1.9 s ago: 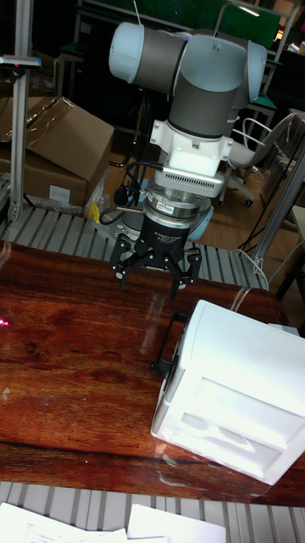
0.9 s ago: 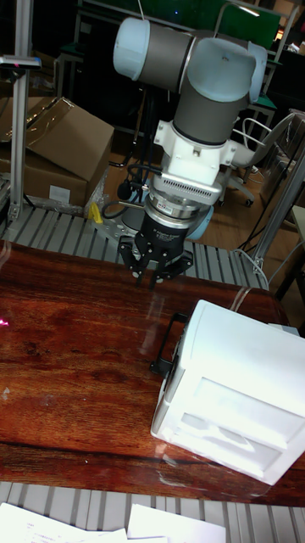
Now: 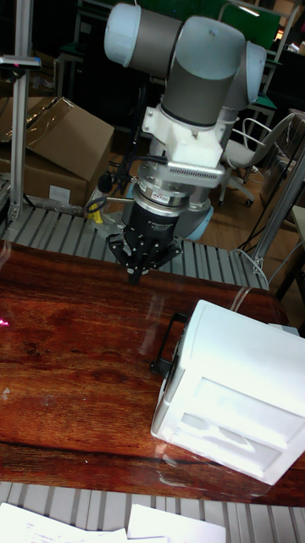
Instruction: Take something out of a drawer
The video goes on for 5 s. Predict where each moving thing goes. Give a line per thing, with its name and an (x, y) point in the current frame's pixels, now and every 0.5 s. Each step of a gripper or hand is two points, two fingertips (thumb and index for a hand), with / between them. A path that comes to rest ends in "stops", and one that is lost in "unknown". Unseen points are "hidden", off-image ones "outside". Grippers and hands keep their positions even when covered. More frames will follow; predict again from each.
black two-finger gripper: (132, 283)/(136, 284) (130, 289)/(133, 288) (130, 294)/(132, 292) (131, 298)/(134, 296) (139, 303)/(143, 303) (153, 309)/(156, 309) (166, 320)/(170, 321) (157, 325)/(178, 330) (147, 328)/(181, 335) (143, 333)/(175, 339) (138, 337)/(170, 343)

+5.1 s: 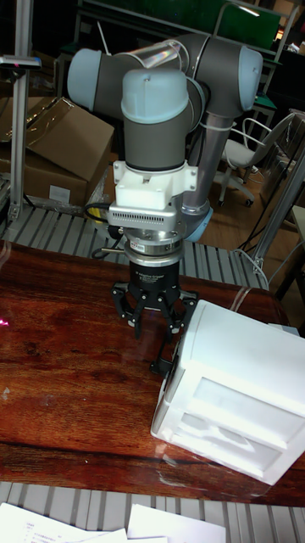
white drawer with black handle: (228, 375) (228, 375) (228, 375) (228, 375) (228, 375) (226, 374) (221, 371) (215, 369) (209, 366) (202, 363) (195, 359)
grey and yellow push-button box: hidden hidden hidden hidden hidden hidden hidden (192, 352) (187, 349) (181, 346) (175, 342)
black two-finger gripper: (137, 338)/(169, 344) (137, 337)/(169, 343) (137, 335)/(168, 341) (137, 336)/(168, 343) (136, 341)/(168, 347) (134, 343)/(165, 349) (128, 341)/(159, 348) (122, 339)/(153, 346) (117, 335)/(148, 341) (112, 332)/(143, 338) (107, 327)/(137, 333)

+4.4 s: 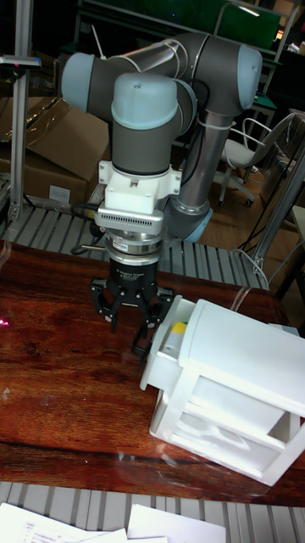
white drawer with black handle: (204, 364) (196, 360) (189, 357) (183, 354) (175, 349) (166, 345) (161, 343) (159, 342) (156, 340) stops
grey and yellow push-button box: (183, 346) (176, 343) (170, 340) (164, 337) (157, 333) (150, 330) (145, 328) (143, 326) (141, 325) stops
black two-finger gripper: (113, 333)/(144, 339) (108, 328)/(139, 334) (102, 323)/(133, 329) (97, 319)/(128, 325) (90, 314)/(120, 320) (83, 309)/(113, 315) (81, 304)/(111, 311) (82, 299)/(112, 306) (83, 294)/(113, 301) (95, 298)/(125, 297) (116, 306)/(145, 292)

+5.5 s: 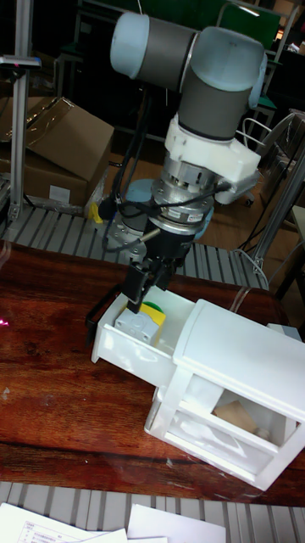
white drawer with black handle: (156, 340) (145, 337) (135, 335) (128, 333) (123, 331) (120, 331) (119, 330) stops
white plastic drawer cabinet: (232, 391) (223, 390) (214, 389) (208, 388) (203, 388) (201, 387) stops
grey and yellow push-button box: (141, 325) (131, 323) (121, 321) (114, 319) (110, 316) (108, 316) (107, 317) (108, 317) (111, 315) (114, 313) (112, 295)
black two-finger gripper: (132, 312)/(162, 289) (124, 317)/(151, 293) (116, 323)/(141, 297) (110, 326)/(134, 299) (106, 322)/(130, 296) (102, 324)/(126, 297) (98, 327)/(123, 301) (99, 327)/(123, 301) (103, 324)/(127, 299) (108, 322)/(132, 297) (105, 300)/(130, 280)
human hand: outside outside outside (271, 440)/(271, 416) (266, 440)/(266, 414) (264, 440)/(264, 414) stops

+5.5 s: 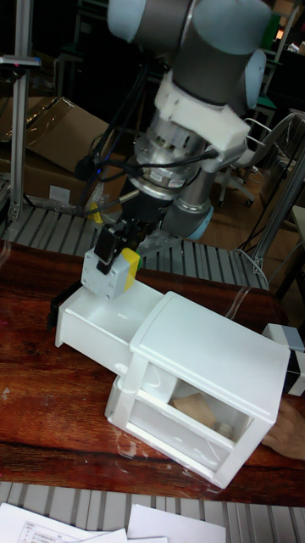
white drawer with black handle: (117, 329) (117, 329) (118, 329) (121, 331) (124, 332) (131, 337) (135, 339) (140, 340) (143, 341) stops
white plastic drawer cabinet: (198, 387) (198, 387) (200, 387) (203, 388) (205, 389) (214, 392) stops
grey and yellow push-button box: (111, 271) (92, 260) (75, 259) (57, 273) (43, 284) (67, 275) (73, 289) (74, 316) (71, 332) (71, 340) (71, 344)
black two-finger gripper: (102, 272)/(128, 258) (86, 259)/(112, 246) (71, 259)/(96, 245) (53, 274)/(78, 258) (39, 285)/(63, 269) (57, 277)/(85, 260) (62, 291)/(90, 274) (63, 319)/(90, 298) (62, 334)/(89, 313) (59, 332)/(88, 310) (62, 323)/(92, 301)
human hand: (261, 439)/(261, 412) (261, 439)/(261, 412) (263, 439)/(263, 413) (267, 439)/(267, 413) (271, 439)/(271, 414) (279, 445)/(279, 419) (280, 447)/(281, 421) stops

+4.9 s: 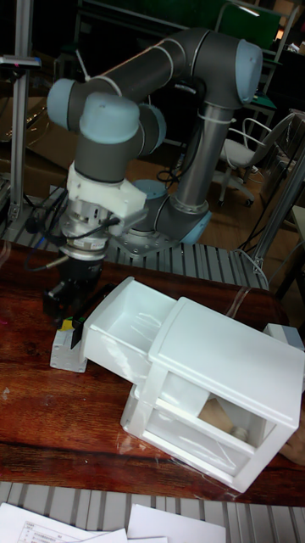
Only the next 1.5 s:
black two-finger gripper: (56, 327)/(87, 304) (88, 304)/(109, 290) (119, 281)/(131, 275) (145, 262)/(149, 263)
human hand: (278, 449)/(281, 422) (280, 447)/(272, 420) (282, 444)/(262, 419) (284, 441)/(255, 417)

